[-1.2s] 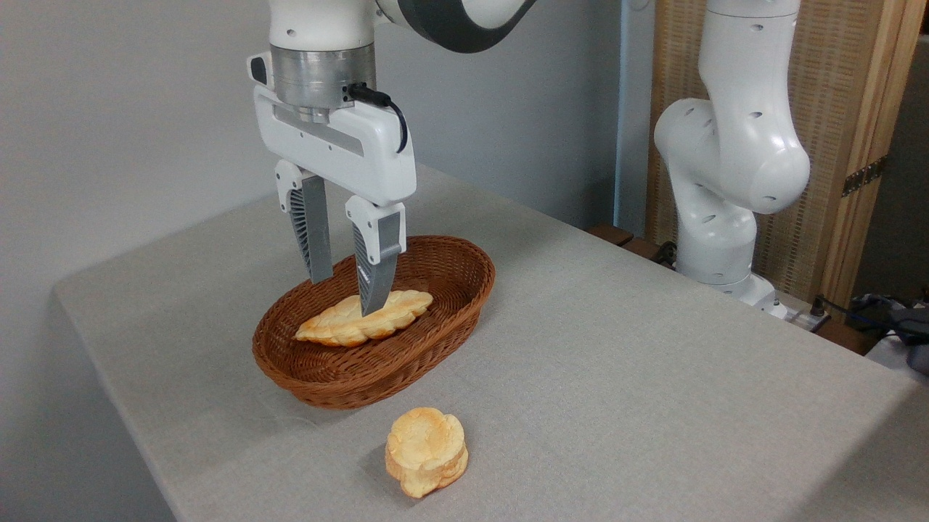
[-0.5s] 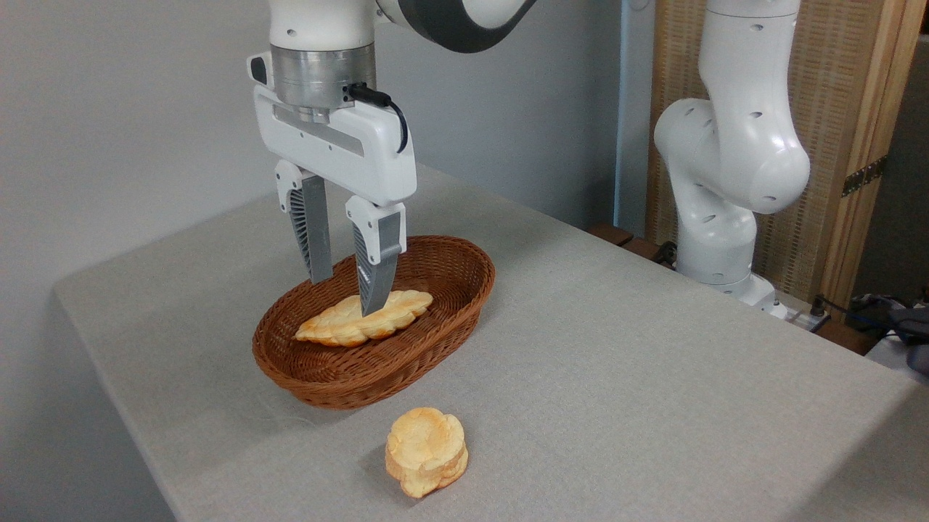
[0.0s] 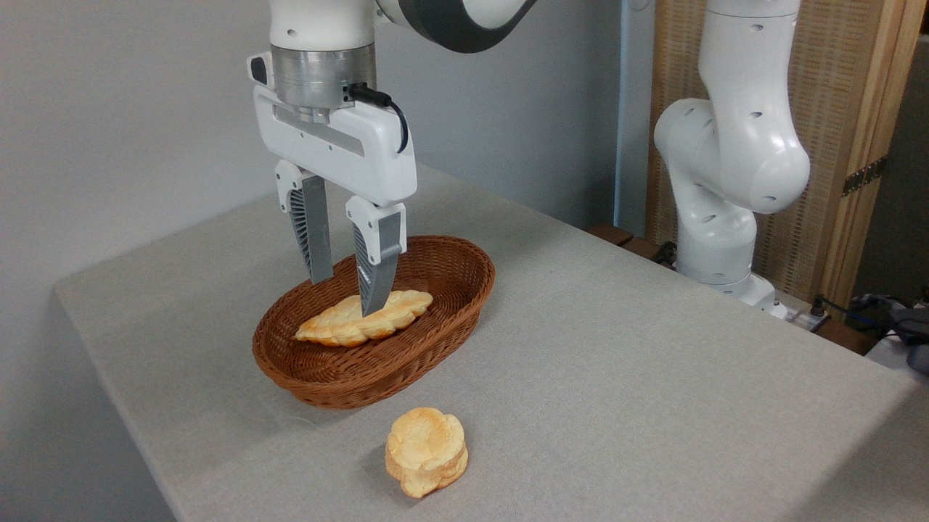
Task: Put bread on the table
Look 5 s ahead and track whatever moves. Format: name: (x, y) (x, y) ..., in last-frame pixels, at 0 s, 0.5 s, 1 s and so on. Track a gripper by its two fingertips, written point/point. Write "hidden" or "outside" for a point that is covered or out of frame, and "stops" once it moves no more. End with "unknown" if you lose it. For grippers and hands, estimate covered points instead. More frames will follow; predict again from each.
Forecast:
long golden bread: (363, 318) (363, 318) (363, 318) (363, 318) (363, 318) (363, 318) (362, 318) (361, 318) (350, 305) (364, 310) (398, 334)
robot gripper: (321, 280)/(370, 312) (321, 280)/(370, 312) (321, 280)/(370, 312) (315, 267)/(360, 300) (342, 277)/(372, 310) (363, 298)/(388, 328) (366, 308)/(389, 336) (368, 311)/(382, 329) (358, 297)/(369, 310) (369, 295)/(387, 314) (396, 309)/(425, 335)

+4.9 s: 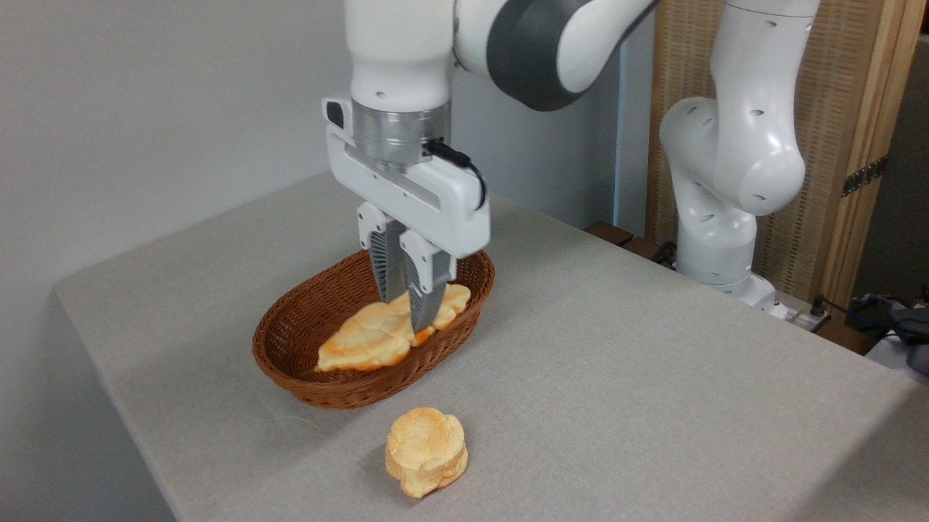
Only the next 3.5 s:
long golden bread: (392, 329) (420, 354) (448, 379) (464, 394) stops
robot gripper: (392, 306)/(420, 332) (410, 319)/(448, 348) (429, 333)/(476, 363) (435, 339)/(491, 371) (395, 306)/(451, 341) (349, 262)/(398, 300) (341, 252)/(388, 290) (341, 252)/(388, 291)

